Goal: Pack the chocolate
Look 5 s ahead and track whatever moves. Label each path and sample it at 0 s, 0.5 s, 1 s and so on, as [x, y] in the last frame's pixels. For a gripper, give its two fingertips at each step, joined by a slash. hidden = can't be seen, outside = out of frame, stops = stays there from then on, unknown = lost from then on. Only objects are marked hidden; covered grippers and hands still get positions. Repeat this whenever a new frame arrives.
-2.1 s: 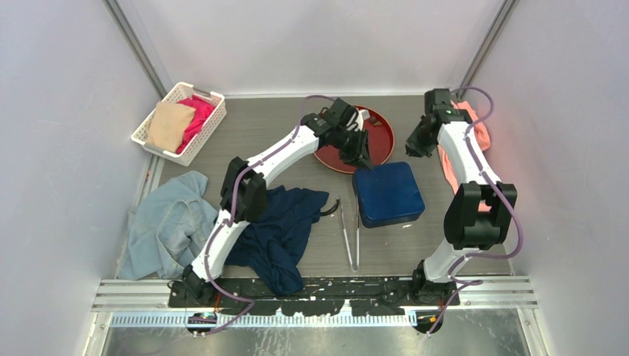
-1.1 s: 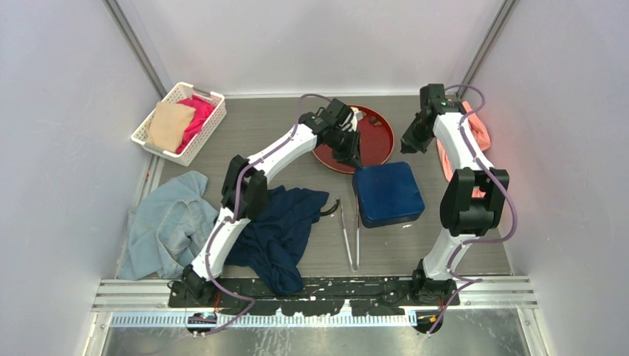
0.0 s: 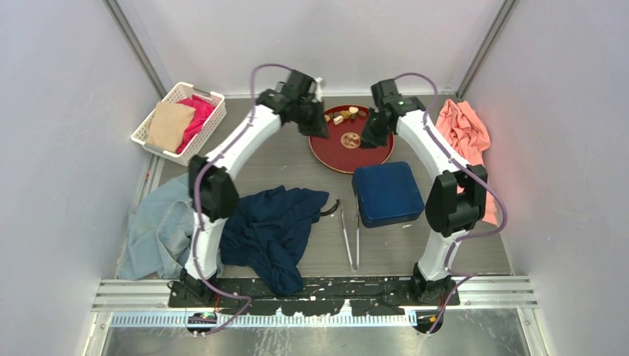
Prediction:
robot's left gripper: [326, 137]/[328, 137] [307, 139]/[309, 139] [332, 145]/[333, 145] [325, 149]/[327, 149] [341, 159]/[343, 159] [356, 163]/[357, 163] [358, 165]/[359, 165] [360, 170]/[360, 170] [306, 128]/[307, 128] [310, 141]/[311, 141] [314, 138]/[314, 138]
robot's right gripper: [363, 146]/[363, 146] [361, 162]/[361, 162] [383, 152]/[383, 152] [361, 173]/[361, 173] [368, 173]/[368, 173] [407, 182]/[407, 182] [403, 175]/[403, 175] [403, 181]/[403, 181] [356, 151]/[356, 151] [353, 148]/[353, 148] [356, 170]/[356, 170]

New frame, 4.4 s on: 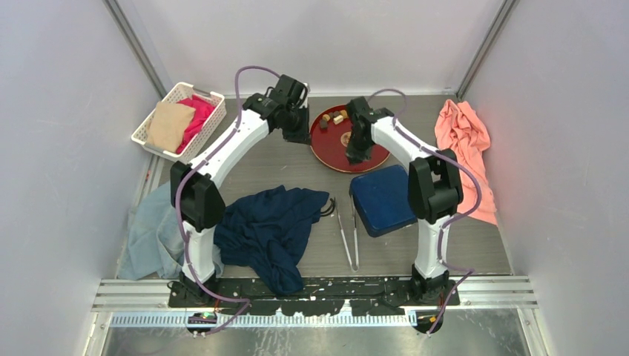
robot's left gripper: [309, 142]/[310, 142] [313, 138]/[314, 138] [315, 138]/[316, 138] [321, 142]/[326, 141] [342, 186]/[355, 186] [346, 188]/[358, 187] [346, 191]/[357, 190] [348, 190]/[353, 190] stops
robot's right gripper: [353, 163]/[353, 163] [359, 153]/[359, 153] [354, 162]/[354, 162] [392, 163]/[393, 163] [407, 169]/[419, 181] [404, 174]/[416, 187] [402, 176]/[414, 190] [402, 178]/[414, 190] [402, 178]/[414, 191] [394, 168]/[405, 175] [375, 210]/[378, 210]

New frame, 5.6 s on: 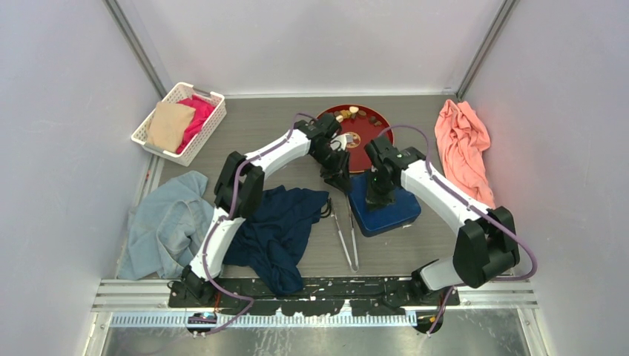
robot's left gripper: [345, 191]/[349, 190] [342, 182]/[346, 182] [334, 179]/[346, 178] [342, 165]/[343, 165] [358, 161]/[359, 161] [352, 168]/[353, 169] [344, 160]/[344, 160] [341, 162]/[343, 163] [327, 167]/[339, 171] [323, 169]/[342, 171] [328, 173]/[346, 173]
robot's right gripper: [369, 209]/[370, 209] [397, 171]/[398, 171] [398, 161]/[399, 161] [400, 155]/[401, 155] [400, 153]/[400, 153] [390, 171]/[390, 171] [401, 150]/[401, 150] [397, 166]/[411, 175] [394, 173]/[411, 185] [388, 173]/[404, 186] [389, 172]/[407, 186]

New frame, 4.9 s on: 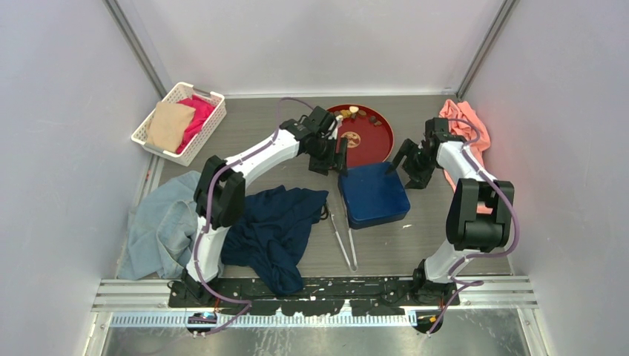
robot's left gripper: [328, 174]/[346, 174] [329, 177]/[346, 176] [330, 178]/[346, 177] [330, 178]/[346, 177] [330, 183]/[345, 181] [331, 183]/[346, 183] [333, 182]/[347, 181] [334, 182]/[349, 181] [336, 180]/[351, 179] [342, 172]/[356, 171] [349, 176]/[360, 175]
robot's right gripper: [387, 173]/[405, 186] [392, 189]/[410, 206] [391, 190]/[408, 207] [391, 191]/[408, 207] [397, 176]/[414, 193] [384, 175]/[401, 189] [389, 208]/[404, 217] [388, 182]/[402, 191] [384, 194]/[398, 204] [386, 197]/[401, 206] [388, 199]/[401, 207]

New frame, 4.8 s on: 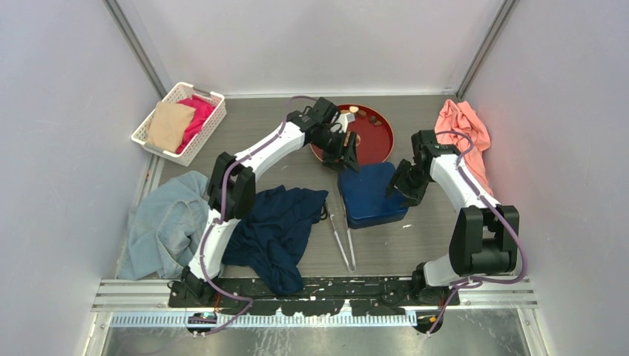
blue tin lid: [374, 191] [374, 191] [374, 192] [365, 189] [356, 186] [356, 186] [356, 186] [356, 186] [356, 186] [357, 187] [360, 192]
robot's left gripper: [345, 171]/[358, 170] [352, 192]/[362, 191] [350, 200]/[359, 200] [352, 205]/[360, 204] [353, 208]/[362, 208] [354, 210]/[363, 209] [354, 206]/[364, 206] [345, 178]/[358, 179] [319, 149]/[334, 147] [334, 162]/[348, 160] [352, 171]/[364, 169]
robot's right gripper: [388, 198]/[402, 207] [389, 199]/[401, 207] [394, 194]/[403, 199] [397, 218]/[398, 219] [398, 191]/[403, 194] [389, 172]/[403, 183] [386, 157]/[401, 166] [390, 155]/[405, 165] [390, 156]/[406, 166] [390, 157]/[406, 167] [404, 161]/[420, 174]

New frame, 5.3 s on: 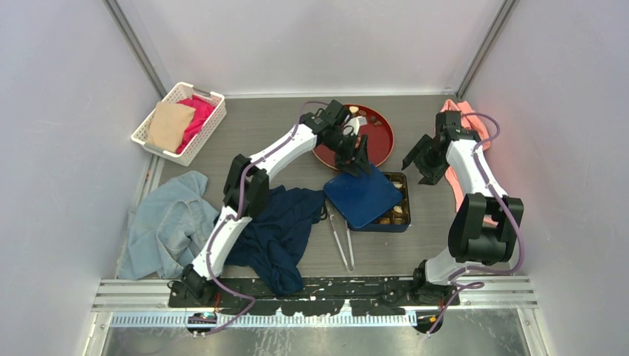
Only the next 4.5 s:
blue tin lid: [363, 195] [363, 195] [364, 196] [364, 196] [363, 197] [363, 197] [363, 197] [366, 197] [372, 196] [390, 201]
robot's left gripper: [358, 175]/[370, 173] [332, 167]/[347, 164] [335, 178]/[350, 176] [346, 189]/[360, 188] [353, 191]/[366, 189] [331, 181]/[350, 181] [332, 178]/[350, 178] [339, 187]/[356, 187] [341, 193]/[358, 193] [352, 202]/[368, 203]
robot's right gripper: [404, 169]/[419, 182] [392, 189]/[406, 202] [385, 193]/[399, 206] [385, 188]/[398, 201] [389, 180]/[403, 192] [389, 188]/[403, 201] [383, 193]/[398, 206] [383, 193]/[398, 205] [387, 184]/[402, 196] [385, 173]/[399, 185]

